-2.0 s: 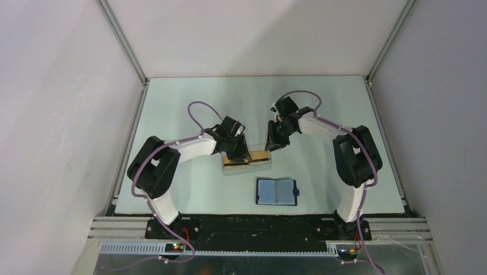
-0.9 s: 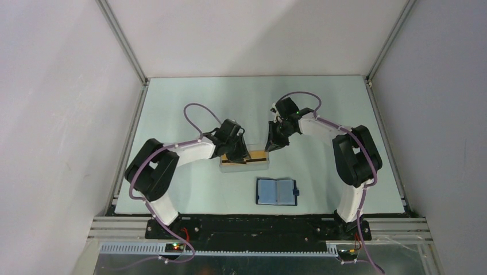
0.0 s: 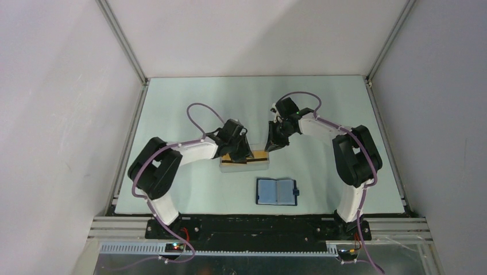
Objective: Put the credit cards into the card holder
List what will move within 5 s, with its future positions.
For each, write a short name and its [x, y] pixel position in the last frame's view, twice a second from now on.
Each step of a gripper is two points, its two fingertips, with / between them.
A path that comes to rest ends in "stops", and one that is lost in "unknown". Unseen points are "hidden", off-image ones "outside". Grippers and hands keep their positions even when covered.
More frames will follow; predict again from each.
robot's left gripper: [248, 159]/[254, 157] [254, 153]/[259, 151] [243, 162]/[254, 158] [245, 161]/[257, 156] [247, 160]/[256, 156] [252, 151]/[261, 147] [244, 157]/[255, 152] [244, 157]/[257, 151] [246, 156]/[258, 150] [255, 155]/[265, 151] [232, 157]/[245, 153]

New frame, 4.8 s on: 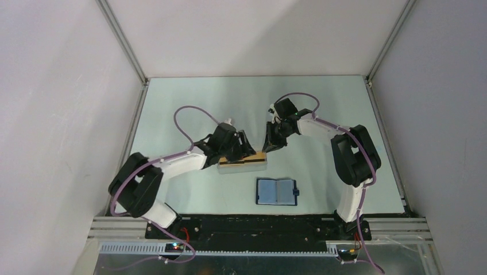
gold card with black stripe: [231, 159] [230, 159] [229, 159] [228, 159] [228, 159] [228, 159] [228, 158] [229, 156] [230, 154] [234, 155] [242, 166]
robot's left gripper: [243, 156]/[255, 152] [218, 159]/[232, 155] [218, 159]/[231, 155] [218, 157]/[231, 153] [217, 157]/[229, 153] [217, 159]/[230, 155] [220, 159]/[230, 155] [225, 155]/[234, 153] [231, 154]/[231, 154] [225, 144]/[225, 144] [236, 158]/[236, 158]
robot's right gripper: [264, 151]/[265, 151] [264, 149]/[270, 149] [249, 147]/[249, 147] [244, 158]/[244, 158] [242, 161]/[242, 161] [241, 161]/[241, 161] [240, 161]/[240, 161] [240, 161]/[240, 161] [239, 162]/[239, 162] [234, 150]/[247, 149] [249, 149]/[257, 144]

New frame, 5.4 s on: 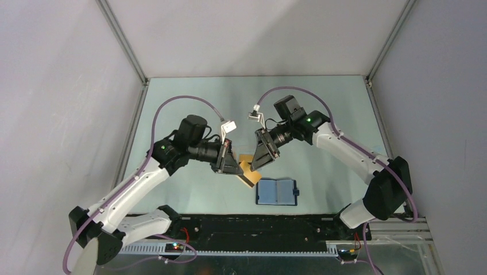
gold card with black stripe: [248, 175] [248, 174] [249, 173] [261, 171] [280, 169] [286, 173] [285, 179] [283, 183] [279, 184] [277, 187] [276, 191]
robot's left gripper: [243, 172]/[243, 172] [244, 171]/[244, 171] [245, 166]/[245, 166] [233, 153]/[245, 157] [236, 171]/[246, 168] [251, 182]/[257, 180] [254, 184]/[256, 184] [257, 184]/[257, 184] [258, 183]/[258, 183] stops
robot's right gripper: [251, 169]/[251, 167] [251, 174]/[251, 171] [245, 171]/[245, 170] [255, 161]/[255, 161] [281, 163]/[281, 163] [283, 176]/[283, 176] [282, 183]/[282, 183] [279, 184]/[279, 184] [274, 183]/[274, 183] [274, 188]/[274, 188] [273, 191]/[273, 191]

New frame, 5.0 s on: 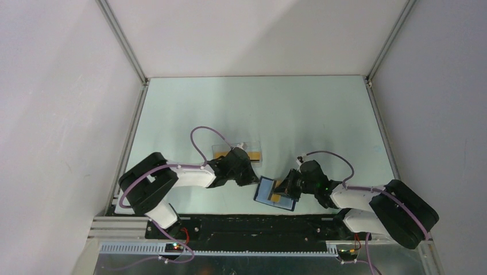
gold card with black stripe: [276, 191] [274, 195] [271, 198] [277, 201] [278, 200] [277, 196] [274, 199] [271, 201] [268, 199] [266, 195] [269, 194]
robot's left gripper: [259, 181]/[259, 181] [260, 181]/[260, 181] [260, 180]/[260, 180] [258, 183]/[258, 183] [257, 184]/[257, 184] [257, 185]/[257, 185] [257, 185]/[257, 185] [257, 185]/[257, 185] [250, 188]/[252, 187] [241, 192]/[249, 188] [244, 192]/[244, 192]
robot's right gripper: [273, 192]/[273, 192] [273, 195]/[273, 195] [267, 197]/[267, 197] [273, 200]/[273, 200] [273, 201]/[273, 201] [273, 196]/[273, 196] [271, 198]/[271, 198] [266, 201]/[266, 201] [267, 202]/[267, 202] [260, 194]/[260, 194] [261, 194]/[261, 195]

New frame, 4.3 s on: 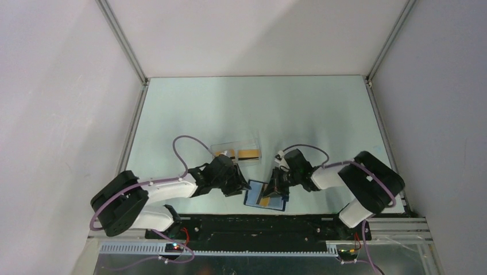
gold card with black stripe: [266, 195] [268, 194] [270, 193] [275, 193] [278, 194] [279, 192] [278, 189] [276, 187] [274, 184] [273, 182] [272, 179]
blue card holder: [266, 195] [268, 195] [270, 194] stops
robot's left gripper: [242, 191]/[250, 187] [243, 192]/[245, 191] [246, 191]/[246, 191] [247, 191]/[247, 191] [246, 188]/[251, 186] [258, 187]/[260, 187] [256, 180]/[264, 178] [259, 177]/[268, 176] [269, 175]/[272, 176] [272, 175]/[272, 175] [268, 168]/[268, 168]
robot's right gripper: [262, 196]/[262, 196] [260, 194]/[260, 194] [259, 193]/[265, 195] [261, 192]/[272, 196] [263, 193]/[276, 197] [269, 195]/[277, 198] [277, 191]/[277, 191] [276, 188]/[276, 188] [271, 189]/[271, 189] [270, 187]/[273, 186] [272, 179]/[274, 179]

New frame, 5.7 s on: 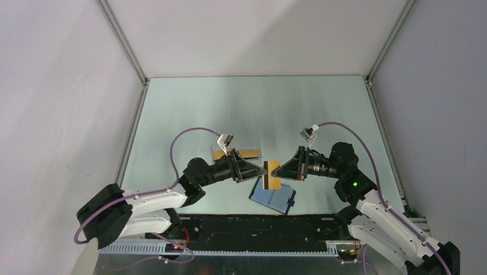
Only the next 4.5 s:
clear plastic tray: [236, 153] [236, 153] [236, 154] [235, 161] [231, 163] stops
gold card with black stripe: [272, 175] [281, 194] [284, 193] [281, 192] [281, 191] [280, 190] [280, 191] [278, 192] [275, 194] [272, 195]
gold card with black stripe: [224, 156] [224, 156] [224, 156] [222, 165] [219, 167] stops
robot's left gripper: [266, 170]/[266, 169] [243, 190]/[251, 185] [254, 192]/[254, 192] [252, 198]/[252, 198] [248, 198]/[248, 198] [252, 196]/[253, 195] [255, 196]/[255, 196] stops
robot's right gripper: [272, 173]/[272, 173] [282, 192]/[282, 192] [285, 192]/[285, 192] [281, 190]/[281, 190] [281, 189]/[281, 189] [280, 188]/[280, 188] [281, 188]/[281, 188] [277, 192]/[277, 192] [278, 195]/[278, 195] [272, 194]/[272, 194]

